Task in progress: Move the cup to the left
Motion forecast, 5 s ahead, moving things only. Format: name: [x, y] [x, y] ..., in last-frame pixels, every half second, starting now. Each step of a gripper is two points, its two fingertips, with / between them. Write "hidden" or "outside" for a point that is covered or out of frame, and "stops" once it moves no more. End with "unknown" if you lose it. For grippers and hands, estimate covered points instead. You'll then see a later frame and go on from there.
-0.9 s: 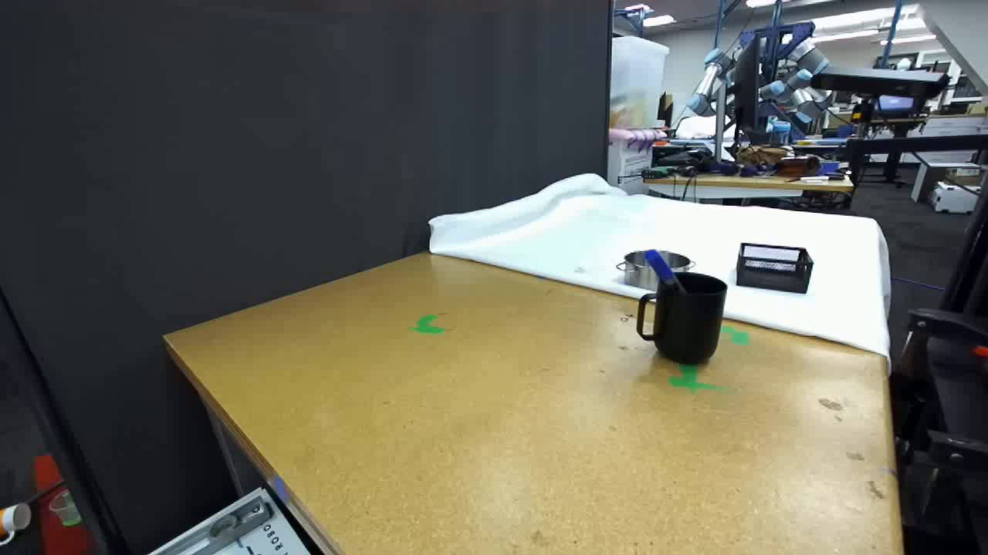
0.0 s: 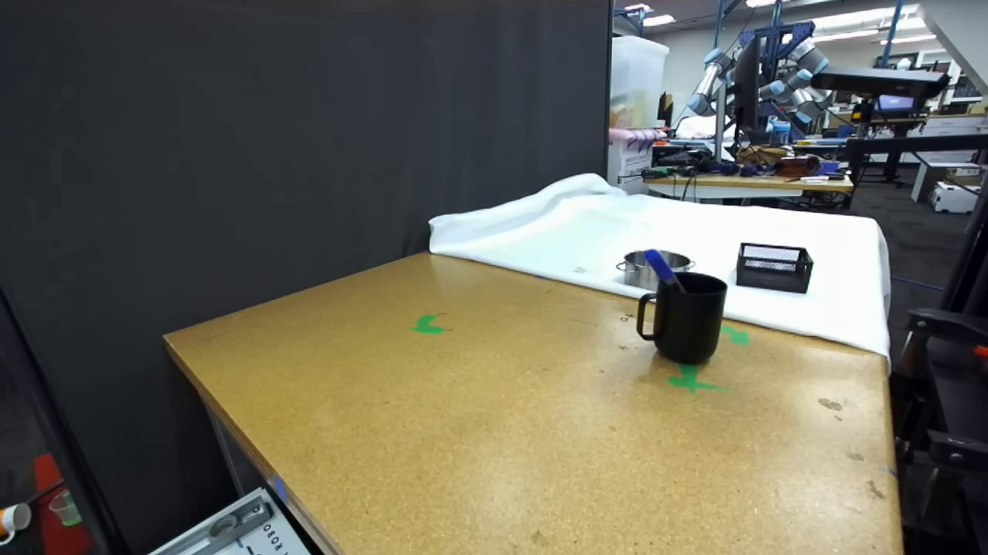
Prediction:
gripper: outside [754, 59]/[716, 62] [748, 166]/[707, 172] [754, 211]/[704, 224] [760, 231]/[707, 247] [763, 236]/[710, 253] [752, 252]/[695, 260] [752, 265]/[693, 272] [756, 280]/[698, 289] [740, 301]/[707, 306] [714, 304]/[710, 305]

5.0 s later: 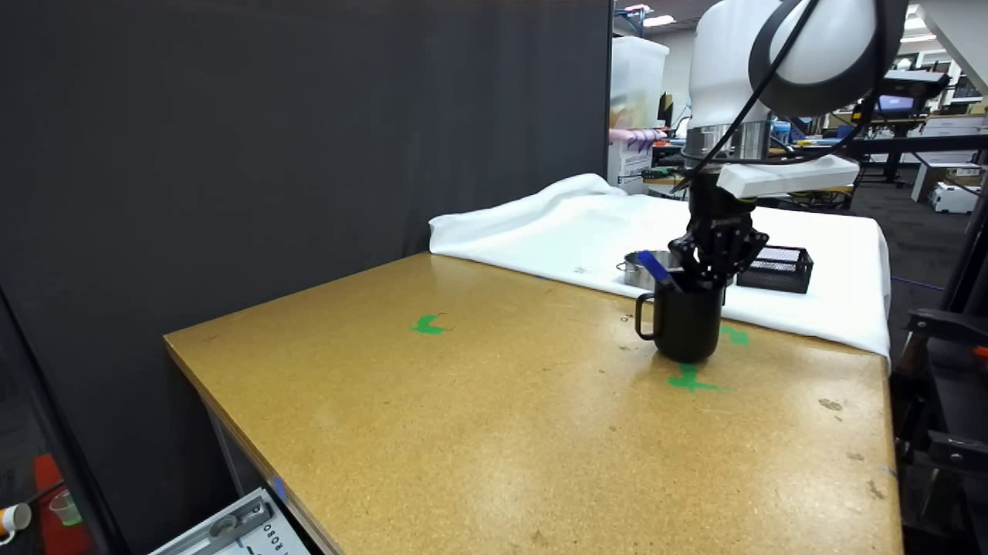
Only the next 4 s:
black mug: [682, 316] [694, 332] [707, 361] [708, 379] [720, 398] [732, 413] [739, 413] [736, 412] [729, 412]
blue-capped marker: [672, 288] [681, 303] [696, 331] [701, 350] [719, 368] [733, 382] [729, 381] [718, 377] [707, 373]
gripper: [714, 304]/[710, 305] [723, 312]/[720, 313] [733, 342]/[730, 343] [721, 354]/[718, 356] [731, 378]/[730, 382] [729, 371]/[728, 388] [716, 328]/[709, 364] [691, 250]/[675, 279] [699, 206]/[675, 230]

